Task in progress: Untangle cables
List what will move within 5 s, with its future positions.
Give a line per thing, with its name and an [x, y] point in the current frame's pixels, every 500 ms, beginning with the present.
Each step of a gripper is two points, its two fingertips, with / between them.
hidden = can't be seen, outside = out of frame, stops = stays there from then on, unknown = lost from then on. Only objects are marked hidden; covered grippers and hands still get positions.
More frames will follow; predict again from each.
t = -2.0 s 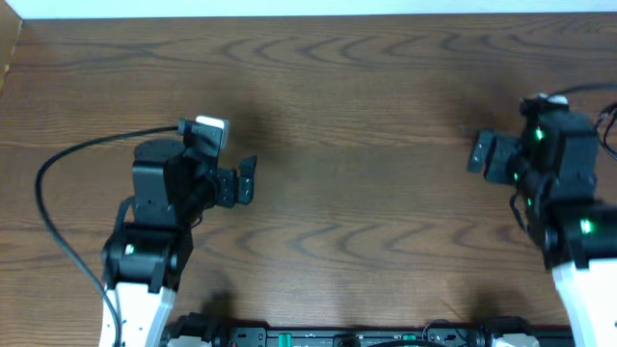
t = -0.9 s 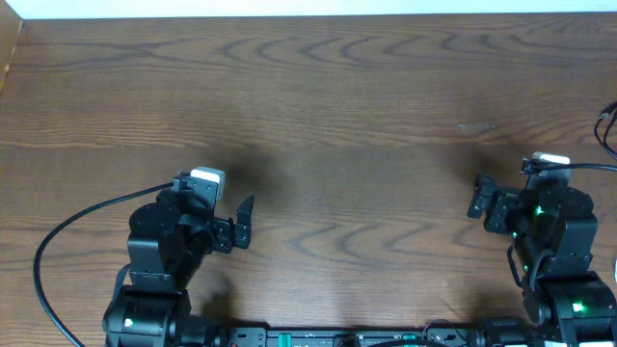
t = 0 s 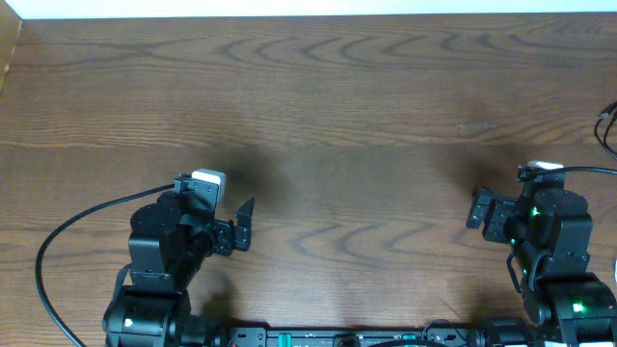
left gripper: [186, 191]/[254, 198] [186, 191]/[254, 198] [175, 219]/[242, 225] [165, 248]/[230, 252] [172, 232]/[233, 235] [180, 215]/[237, 219] [182, 206]/[238, 211] [183, 198]/[238, 204] [184, 190]/[239, 197] [182, 190]/[236, 194] [179, 192]/[233, 193]

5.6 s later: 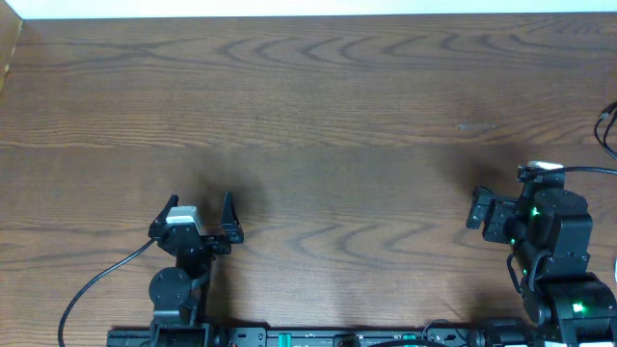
right gripper: [477, 187]/[544, 196] [477, 188]/[544, 196] [477, 188]/[544, 196] [477, 189]/[544, 197] [480, 193]/[543, 202] [482, 198]/[543, 208] [478, 194]/[537, 202] [472, 188]/[529, 193] stops

